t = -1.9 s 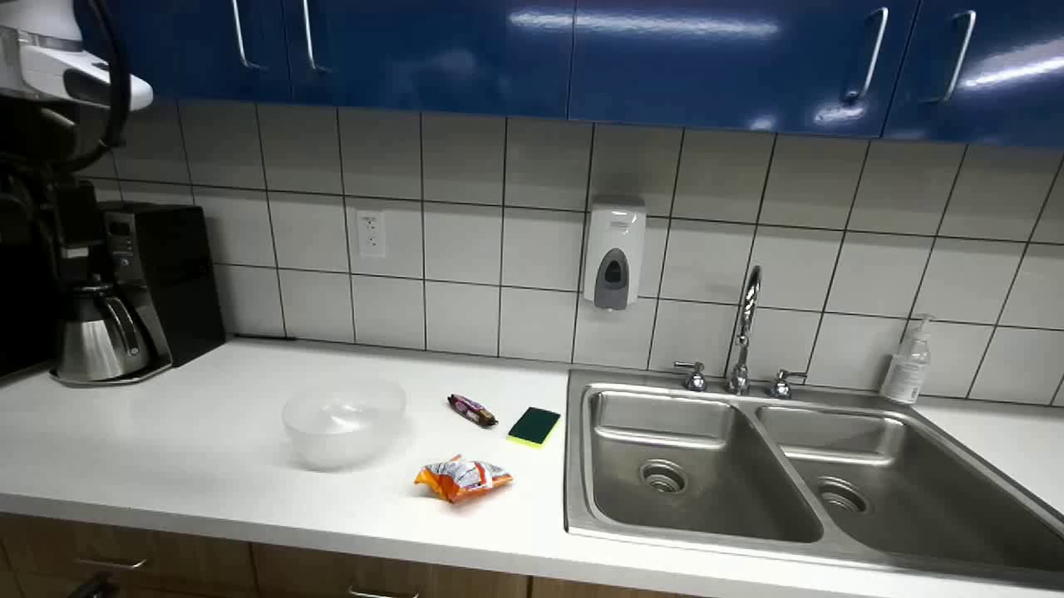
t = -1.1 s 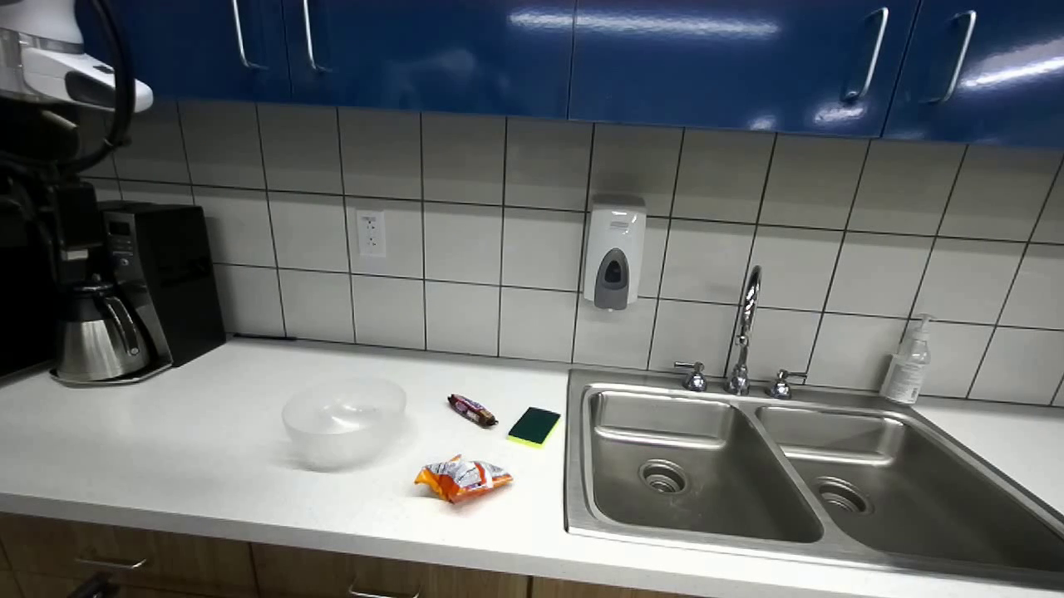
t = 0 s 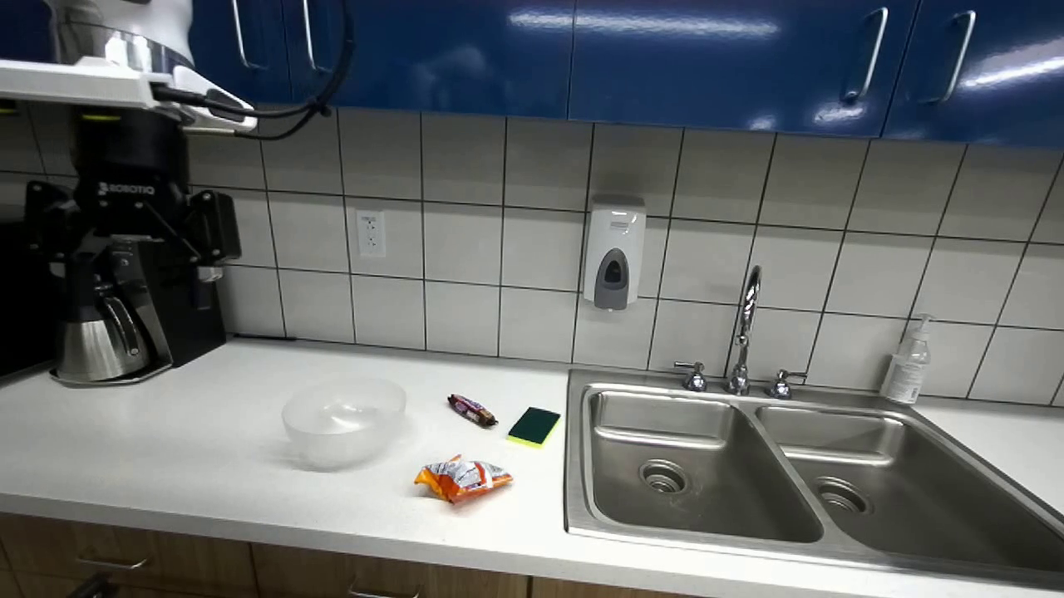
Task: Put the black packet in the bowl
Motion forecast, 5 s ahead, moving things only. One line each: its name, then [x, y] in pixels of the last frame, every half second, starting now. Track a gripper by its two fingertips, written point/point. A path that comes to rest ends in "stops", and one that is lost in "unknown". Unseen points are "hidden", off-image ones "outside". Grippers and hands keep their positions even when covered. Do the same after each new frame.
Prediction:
gripper: [203, 306]/[92, 306] [322, 306]/[224, 316] [396, 325]/[311, 335] [446, 317]/[374, 328] [462, 317]/[396, 327] [462, 317]/[396, 327] [480, 333]/[421, 347] [511, 342]/[464, 361] [517, 352]/[478, 374] stops

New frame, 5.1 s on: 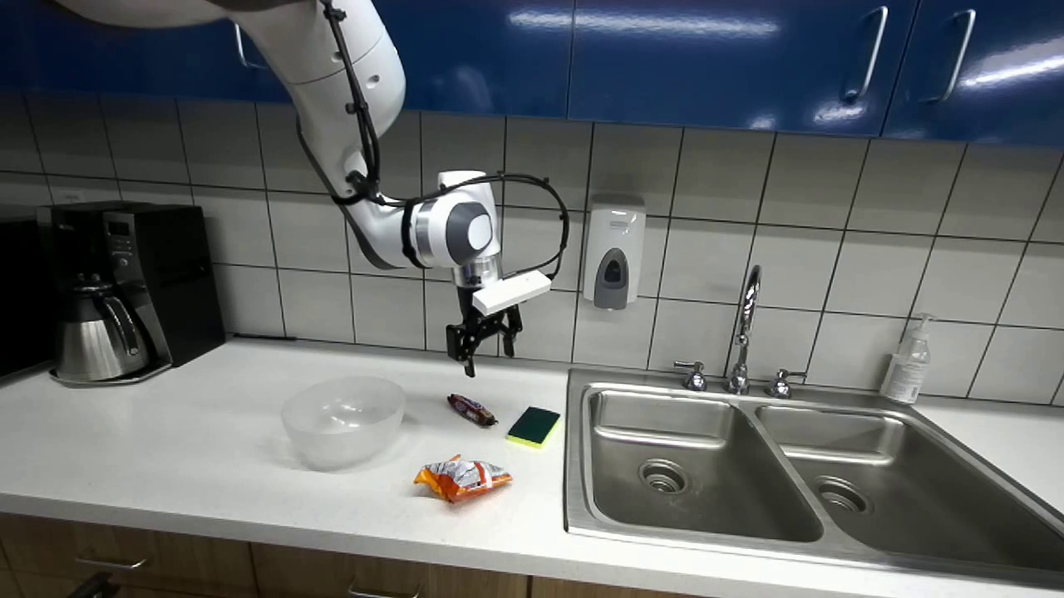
black snack packet: [472, 410] [472, 410] [472, 410] [472, 410] [472, 410] [472, 410] [472, 410] [474, 410] [478, 408] [479, 400] [478, 385]
gripper: [507, 357]/[473, 376] [503, 370]/[470, 389] [500, 382]/[467, 400] [496, 389]/[465, 407] [493, 396]/[462, 413] [493, 400]/[462, 416] [494, 405]/[463, 420] [489, 412]/[473, 420] [489, 411]/[482, 415] [491, 402]/[484, 406] [493, 390]/[486, 393]

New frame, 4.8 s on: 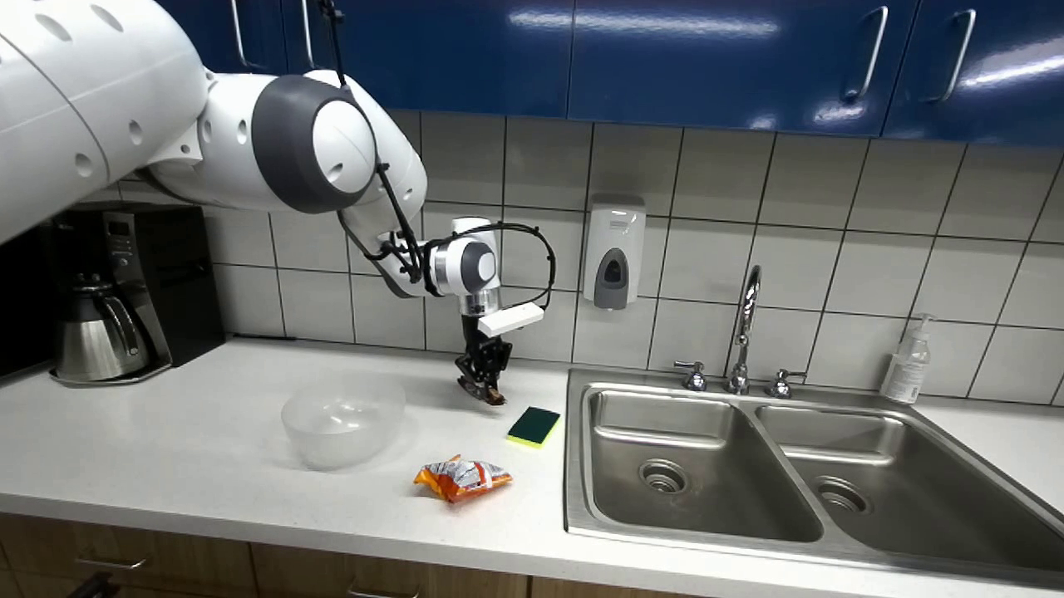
black snack packet: [481, 390] [474, 378] [455, 369] [426, 366] [401, 375] [376, 385] [351, 395] [348, 412] [345, 429] [343, 442] [343, 442]
gripper: [493, 394]/[486, 397] [487, 381]/[481, 385] [468, 370]/[461, 374] [439, 366]/[432, 371] [412, 370]/[405, 376] [383, 382]/[376, 387] [367, 393]/[360, 399] [364, 408]/[356, 415] [372, 398]/[346, 418] [380, 380]/[347, 405] [378, 366]/[334, 387]

